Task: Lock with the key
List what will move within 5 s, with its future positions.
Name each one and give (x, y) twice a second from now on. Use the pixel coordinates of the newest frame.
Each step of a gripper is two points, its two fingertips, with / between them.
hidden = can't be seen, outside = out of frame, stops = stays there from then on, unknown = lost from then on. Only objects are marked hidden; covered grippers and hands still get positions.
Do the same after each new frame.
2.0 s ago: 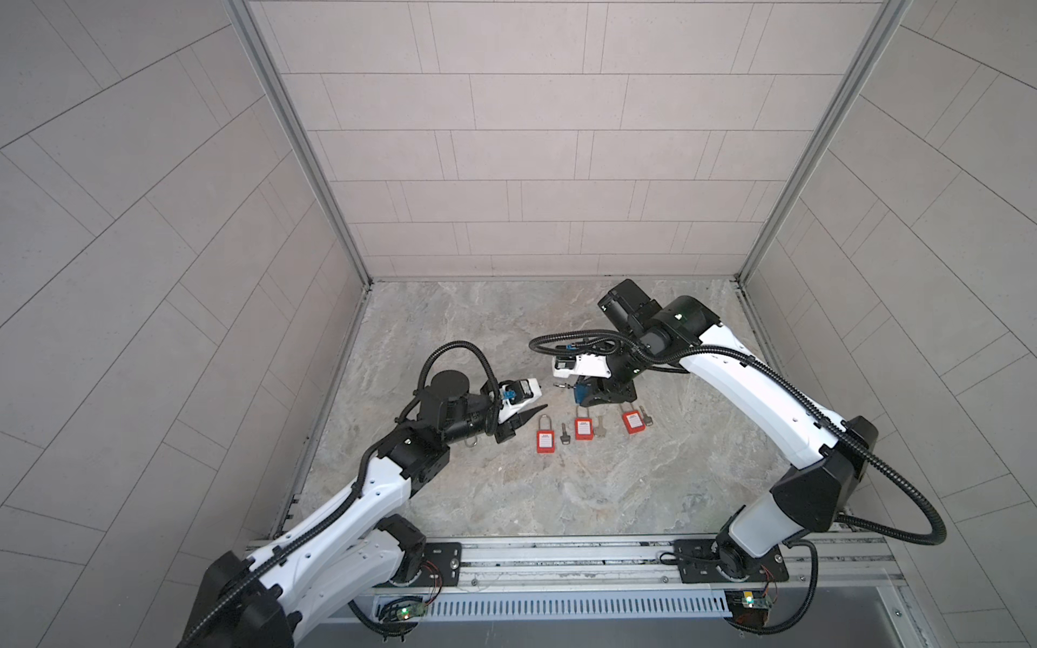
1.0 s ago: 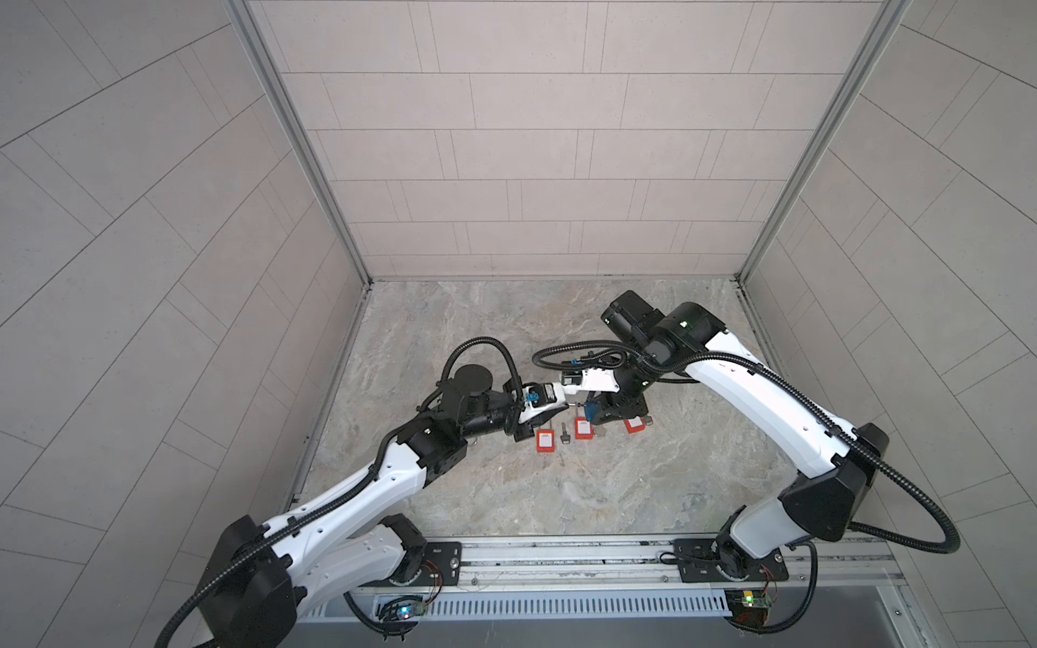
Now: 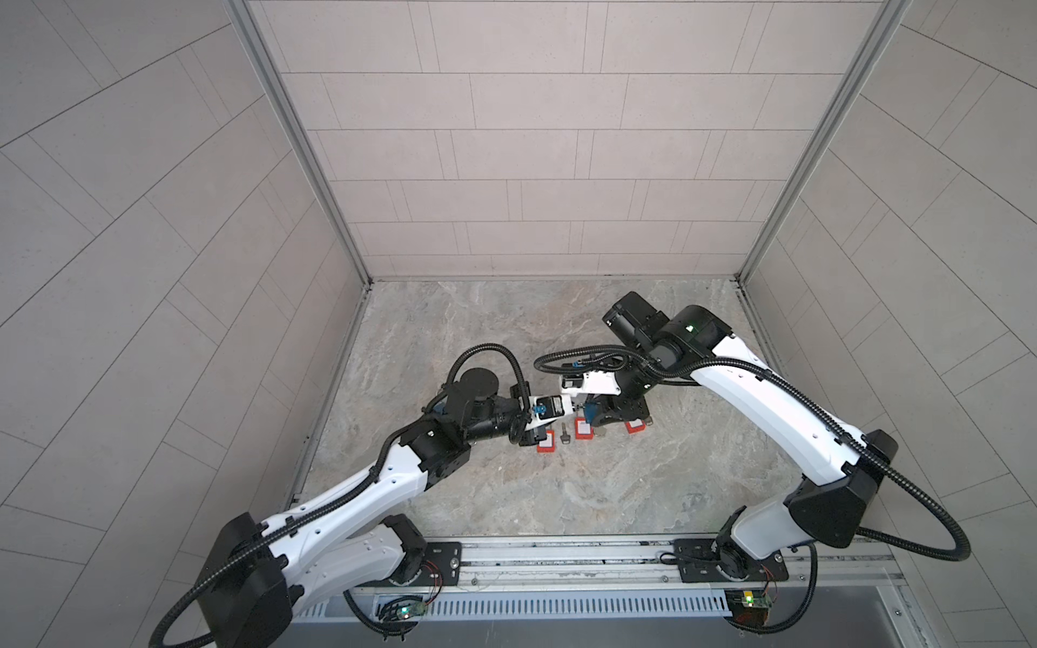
left gripper: (575, 415)/(572, 405) (574, 410)/(569, 403) (574, 409)/(569, 402) (572, 414)/(568, 407) (567, 420)/(562, 408) (565, 422)/(561, 408) (575, 418)/(571, 410) (583, 422)/(580, 415) (590, 424)/(586, 417) (597, 420)/(593, 414) (604, 418)/(600, 411)

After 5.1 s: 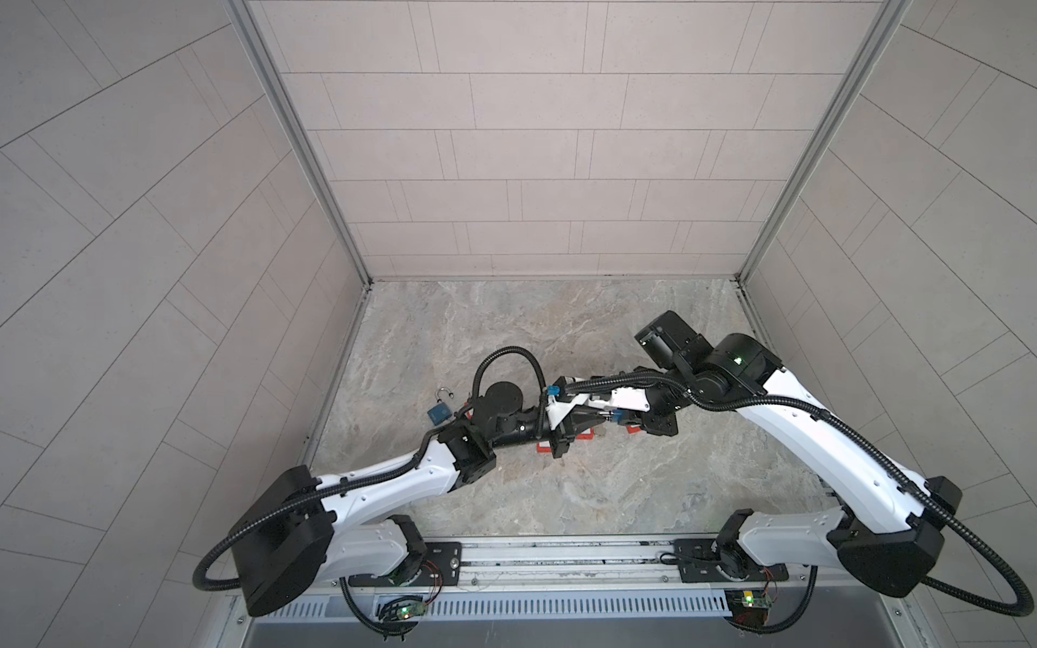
blue padlock: (606, 416) (603, 420) (598, 424) (598, 427) (600, 430) (601, 433) (600, 439) (593, 438) stops
left gripper: (606, 418)/(601, 411) (599, 420)/(595, 415) (592, 425)/(590, 420) (591, 429)/(589, 424) (592, 432)/(591, 427) (594, 435)/(592, 430) (593, 440)/(592, 435) (585, 441)/(584, 436) (587, 437)/(585, 432) stops
right gripper: (614, 421)/(614, 413) (611, 424)/(611, 415) (611, 428)/(611, 421) (615, 431)/(615, 424) (616, 433)/(616, 427) (617, 436)/(617, 430) (614, 440)/(614, 434) (608, 438)/(608, 432) (610, 436)/(610, 429) (620, 441)/(620, 434) (635, 438)/(635, 433)

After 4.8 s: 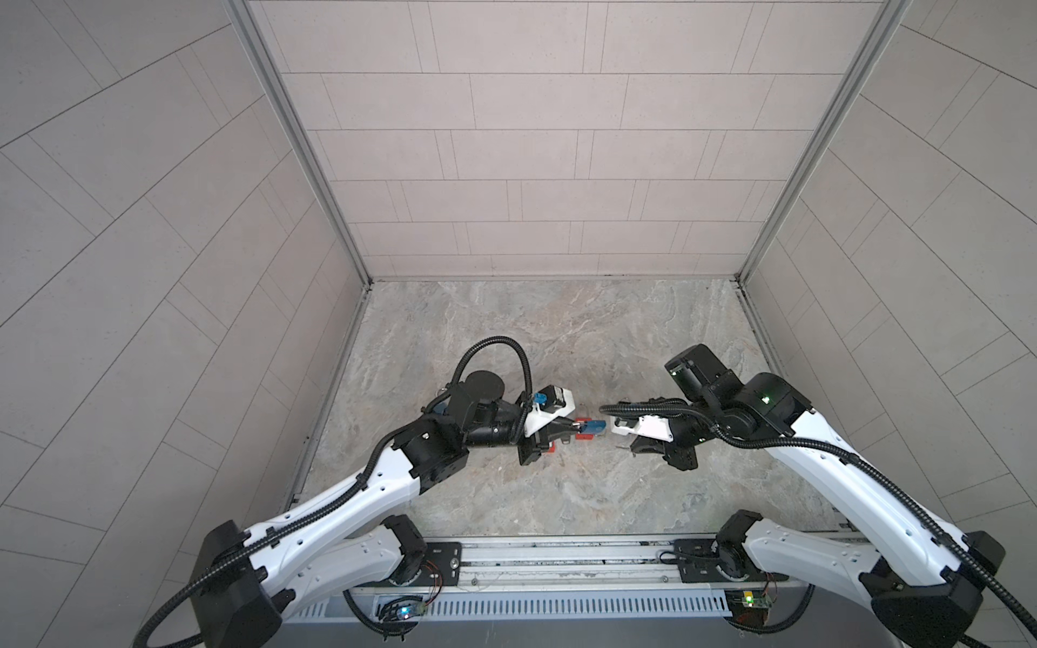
blue padlock: (590, 428) (591, 434) (617, 446) (628, 454) (639, 463) stops
left gripper: (582, 429)/(580, 424) (583, 434)/(583, 429) (609, 444)/(614, 439) (621, 450)/(627, 446) (633, 456)/(639, 453) (632, 454)/(643, 452) (621, 413)/(636, 408) (566, 399)/(578, 389) (516, 393)/(525, 380) (501, 408)/(509, 395) (481, 415)/(494, 407)
right gripper: (630, 449)/(630, 442) (642, 423)/(643, 418) (676, 418)/(679, 413) (683, 423)/(686, 418) (690, 427)/(693, 423) (687, 419)/(690, 414) (679, 404)/(683, 399) (665, 429)/(668, 424) (653, 452)/(656, 447) (653, 458)/(656, 454) (650, 440)/(659, 438)

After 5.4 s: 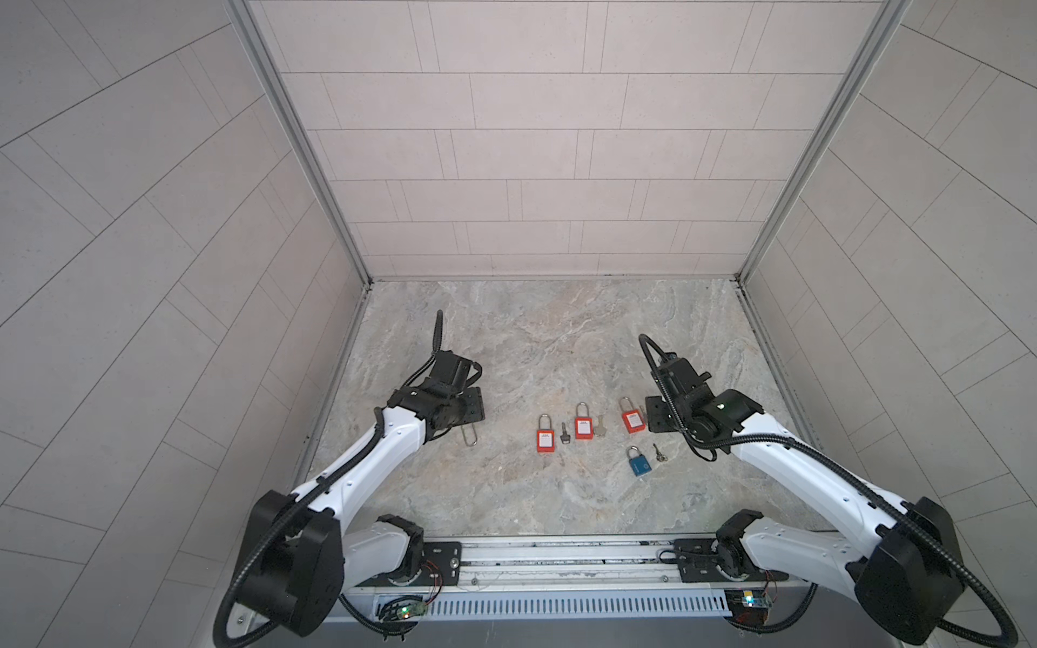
red padlock with long shackle: (473, 421) (472, 421) (472, 419) (474, 414) (488, 417) (501, 430) (507, 438) stops
left gripper: (465, 420)/(483, 416) (465, 419)/(484, 416) (466, 415)/(482, 414) (473, 408)/(486, 412) (490, 411)/(501, 418) (505, 425)/(515, 434) (488, 420)/(501, 412) (463, 406)/(476, 388) (447, 398)/(459, 383) (449, 408)/(460, 394) (448, 410)/(459, 396)
right gripper: (648, 426)/(661, 426) (646, 425)/(660, 425) (649, 424)/(664, 424) (650, 422)/(661, 422) (651, 424)/(650, 413) (629, 433)/(637, 434) (587, 448)/(597, 440) (548, 450)/(555, 431) (517, 441)/(527, 428) stops

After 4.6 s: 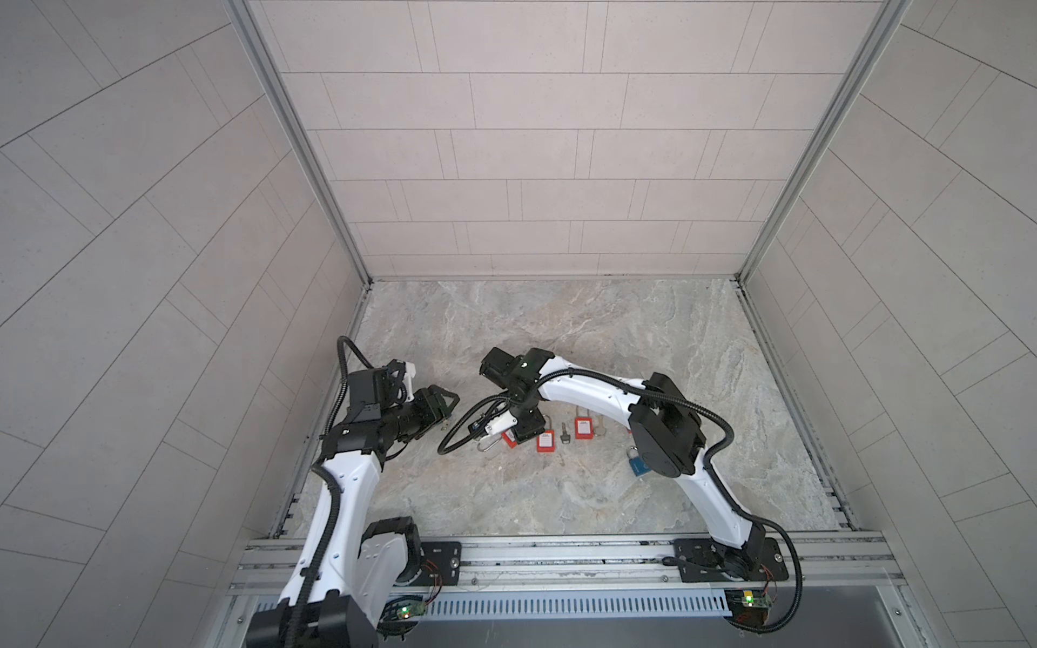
red padlock with long shackle: (507, 439) (505, 439) (505, 440) (525, 425) (562, 408) (576, 418) (581, 420) (583, 421) (586, 424) (587, 430) (589, 435)
left gripper: (449, 408)/(460, 394) (448, 410)/(459, 397) (449, 410)/(460, 395) (470, 409)/(471, 392) (512, 421)/(500, 400) (546, 428)/(540, 411) (558, 419)/(552, 405) (560, 416)/(554, 406) (566, 419)/(561, 411) (572, 427)/(569, 419) (580, 438)/(576, 430)
right gripper: (520, 441)/(530, 428) (518, 440)/(525, 430) (519, 440)/(523, 432) (542, 424)/(543, 416) (583, 411)/(583, 403) (596, 424)/(596, 416) (599, 427)/(599, 419) (601, 428)/(601, 420) (604, 434)/(604, 426) stops

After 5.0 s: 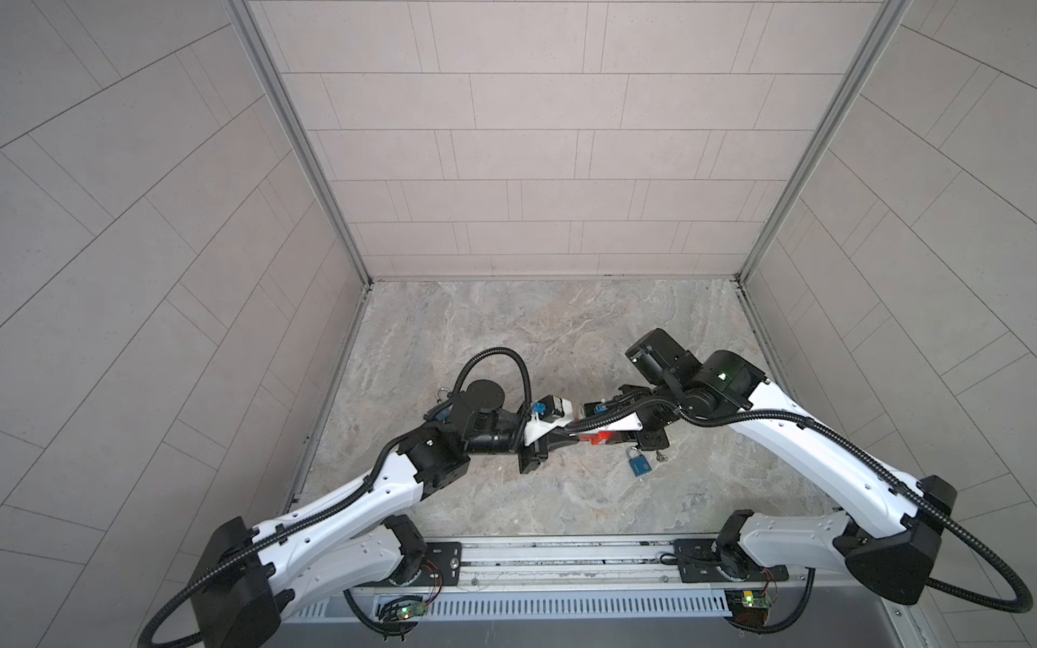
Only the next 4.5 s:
red padlock with long shackle: (590, 436) (595, 436) (598, 436) (601, 448) (599, 446) (596, 440) (600, 441) (606, 442) (608, 439) (613, 437)
right gripper: (609, 441)/(609, 433) (613, 441)/(613, 433) (616, 441)/(616, 433) (617, 452)/(617, 444) (615, 451)/(615, 443) (616, 445)/(616, 437) (631, 448)/(631, 436) stops

